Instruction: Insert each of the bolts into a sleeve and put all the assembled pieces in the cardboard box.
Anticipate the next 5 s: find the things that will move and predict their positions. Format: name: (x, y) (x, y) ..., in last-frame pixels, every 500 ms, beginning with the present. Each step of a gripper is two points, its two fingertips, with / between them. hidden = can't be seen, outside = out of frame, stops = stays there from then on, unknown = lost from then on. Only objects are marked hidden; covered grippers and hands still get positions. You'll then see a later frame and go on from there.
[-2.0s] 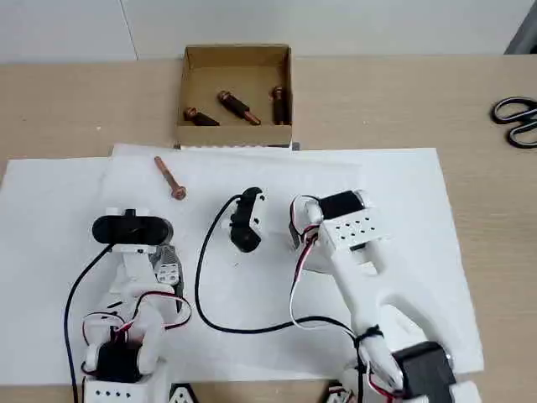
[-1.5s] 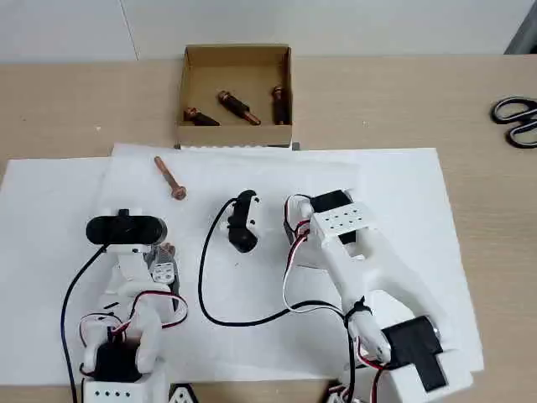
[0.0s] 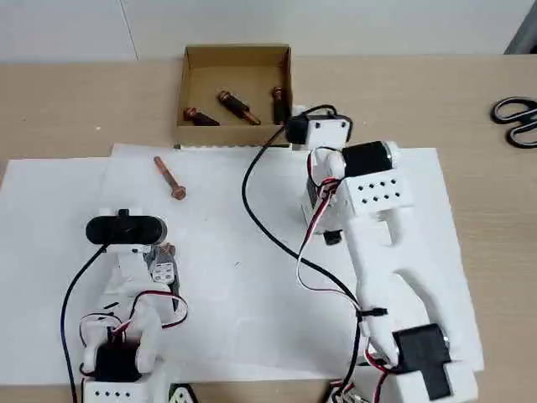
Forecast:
copper bolt: (149, 250) (149, 250) (149, 250) (149, 250) (149, 250) (149, 250) (149, 250) (149, 250) (149, 249) (149, 247) (145, 234)
black sleeve: (331, 232) (367, 230) (395, 239) (399, 261) (398, 264) (397, 265) (397, 263) (398, 260) stops
left gripper: (154, 246)/(162, 246) (153, 247)/(160, 247) (141, 236)/(151, 235) (134, 218)/(147, 224) (140, 228)/(148, 249) (143, 236)/(146, 263) (147, 238)/(151, 266) (152, 238)/(154, 263) (153, 239)/(156, 257) (155, 242)/(157, 253) (151, 228)/(153, 240)
right gripper: (322, 231)/(337, 226) (359, 227)/(375, 227) (387, 236)/(403, 239) (391, 256)/(406, 261) (391, 260)/(406, 264) (390, 261)/(405, 265) (390, 259)/(405, 263) (390, 256)/(405, 260) stops

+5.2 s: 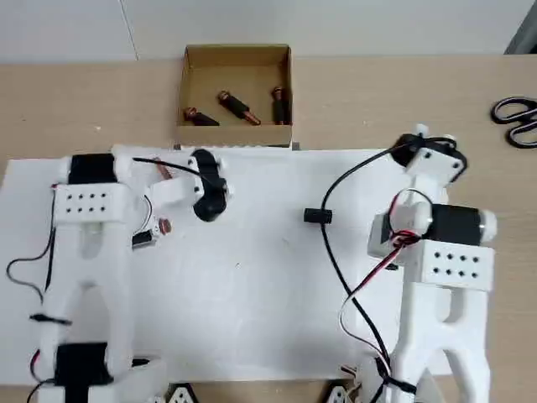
copper bolt: (143, 228) (135, 215) (128, 235) (138, 245) (192, 226) (226, 226) (243, 238) (244, 238) (247, 248) (258, 270) (277, 271)
black sleeve: (393, 259) (361, 240) (348, 247) hidden (254, 286) (264, 276) (264, 277) (260, 279) (259, 280) hidden hidden
left gripper: (149, 222)/(151, 233) (132, 207)/(145, 212) (120, 223)/(136, 220) (124, 233)/(139, 225) (178, 214)/(194, 207) (215, 214)/(231, 209) (231, 226)/(248, 220) (233, 225)/(250, 220) (235, 236)/(253, 232) (238, 258)/(261, 258) (235, 260)/(264, 268)
right gripper: (385, 254)/(400, 259) (350, 240)/(372, 240) (336, 245)/(358, 242) (286, 277)/(306, 266) (250, 289)/(269, 277) (255, 279)/(274, 268) (254, 279)/(273, 268) (250, 281)/(269, 271) (249, 283)/(269, 273) (253, 281)/(272, 272) (265, 267)/(286, 261)

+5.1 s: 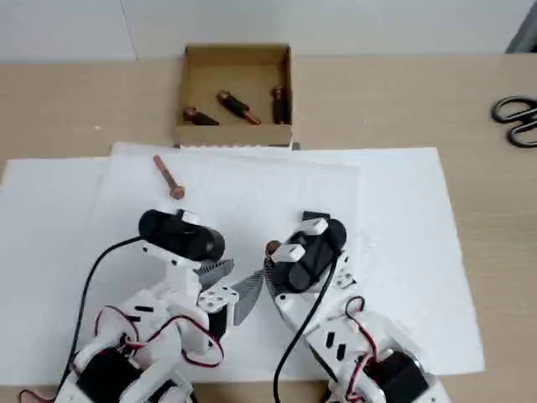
copper bolt: (280, 271) (283, 269) (312, 256) hidden hidden (304, 136) (289, 85) (279, 86) (276, 101) (258, 105) (259, 104)
black sleeve: hidden hidden hidden hidden hidden (304, 137) (289, 85) (279, 86) (276, 101) (258, 107) (259, 107)
bolt with black sleeve: (238, 107) (238, 107) (238, 107) (238, 107) (238, 107) (238, 107) (238, 107) (238, 107) (238, 107) (231, 111) (222, 117)
left gripper: (234, 260)/(264, 269) (201, 248)/(237, 249) (137, 236)/(148, 236) (145, 246)/(154, 246) (148, 249)/(156, 249) (148, 250)/(156, 250) (148, 250)/(156, 250) (148, 250)/(156, 250) (148, 250)/(156, 250) (146, 250)/(154, 250) (142, 251)/(150, 251)
right gripper: (268, 264)/(289, 259) (269, 262)/(290, 257) (300, 245)/(321, 242) (311, 233)/(333, 229) (307, 194)/(329, 189) (293, 139)/(314, 135) (280, 89)/(298, 85) (270, 91)/(288, 86) (267, 102)/(285, 98) (266, 126)/(293, 120) (288, 178)/(310, 169)

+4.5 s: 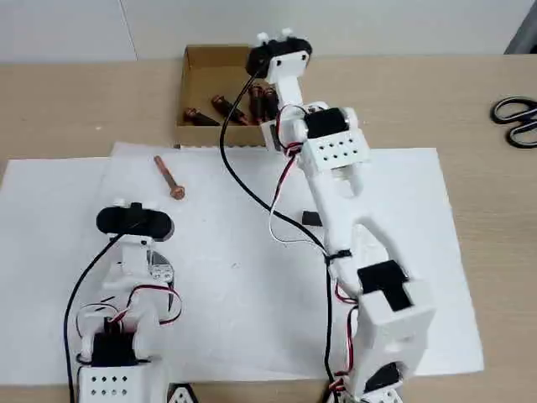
copper bolt: (169, 178) (169, 178) (169, 178) (169, 178) (168, 178) (163, 177) (156, 176) stops
thin white sheet: (222, 258) (222, 258) (222, 258) (222, 258) (220, 258) (215, 258) (206, 257) stops
right gripper: (266, 126)/(293, 120) (288, 178)/(310, 169) (293, 194)/(314, 182) (298, 210)/(317, 195) (299, 219)/(317, 204) (294, 220)/(313, 206) (288, 218)/(306, 205) (285, 200)/(304, 188) (295, 195)/(316, 186) (299, 225)/(320, 215) (290, 240)/(309, 226)

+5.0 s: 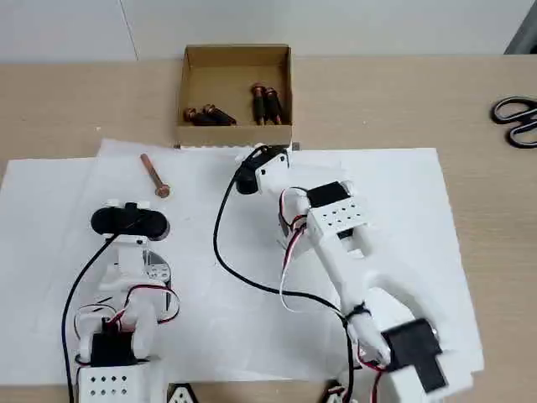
left gripper: (142, 251)/(150, 251) (142, 251)/(150, 251) (142, 251)/(150, 251) (137, 251)/(145, 251) (137, 251)/(145, 251) (137, 251)/(145, 251) (125, 234)/(134, 234) (118, 198)/(129, 199) (122, 172)/(131, 179) (130, 175)/(134, 188) (133, 173)/(140, 183)
right gripper: (290, 240)/(309, 226) (287, 235)/(305, 220) (289, 227)/(303, 216) (289, 227)/(303, 216) (287, 235)/(300, 225) (291, 217)/(305, 210) (334, 220)/(349, 215) (366, 242)/(381, 240) (382, 266)/(397, 265) stops

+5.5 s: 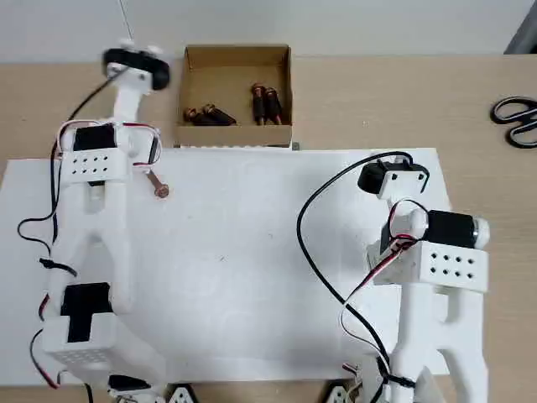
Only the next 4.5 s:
copper bolt: (152, 176) (152, 176) (152, 176) (152, 176) (152, 176) (151, 177) (145, 189) (135, 216) (131, 234) (150, 246)
left gripper: (131, 162)/(145, 166) (136, 178)/(154, 169) (136, 181)/(157, 169) (124, 185)/(144, 170) (138, 184)/(158, 172) (143, 184)/(159, 175) (143, 195)/(151, 187) (139, 221)/(141, 210) (136, 240)/(136, 228) (135, 246)/(139, 225)

